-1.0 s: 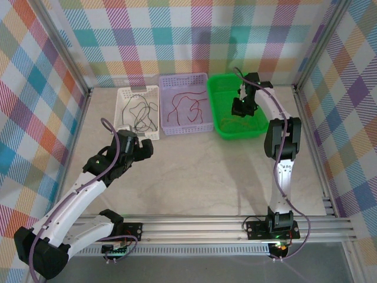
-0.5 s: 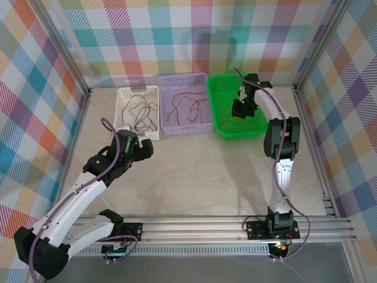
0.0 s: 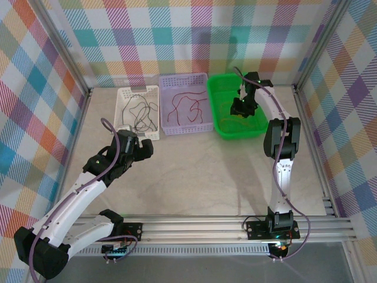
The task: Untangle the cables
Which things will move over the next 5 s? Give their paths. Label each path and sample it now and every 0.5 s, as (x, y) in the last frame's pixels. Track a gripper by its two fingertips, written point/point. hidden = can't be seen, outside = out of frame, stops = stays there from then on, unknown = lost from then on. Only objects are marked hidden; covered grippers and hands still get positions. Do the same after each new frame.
robot's left gripper: (124, 149)/(147, 144) (124, 149)/(147, 144) (124, 149)/(147, 144) (124, 149)/(146, 144) (123, 148)/(146, 143) (122, 148)/(145, 143) (122, 148)/(145, 143) (122, 148)/(145, 143) (122, 148)/(145, 143) (123, 149)/(145, 143) (115, 150)/(138, 143)
robot's right gripper: (233, 115)/(237, 116) (231, 114)/(239, 116) (228, 106)/(246, 110) (233, 102)/(252, 106) (235, 101)/(253, 104) (241, 102)/(261, 105) (246, 113)/(267, 113) (252, 119)/(273, 117) (246, 129)/(266, 128) (247, 127)/(267, 126) (250, 128)/(270, 128)

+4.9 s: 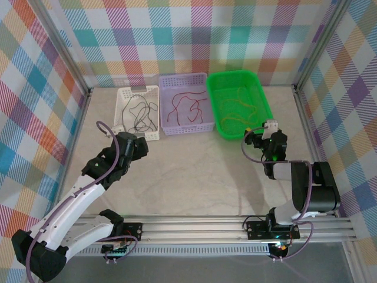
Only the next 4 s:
robot's left gripper: (117, 148)/(140, 142) (108, 155)/(132, 151) (102, 154)/(125, 149) (109, 147)/(131, 144) (115, 142)/(136, 139) (116, 141)/(136, 139) stops

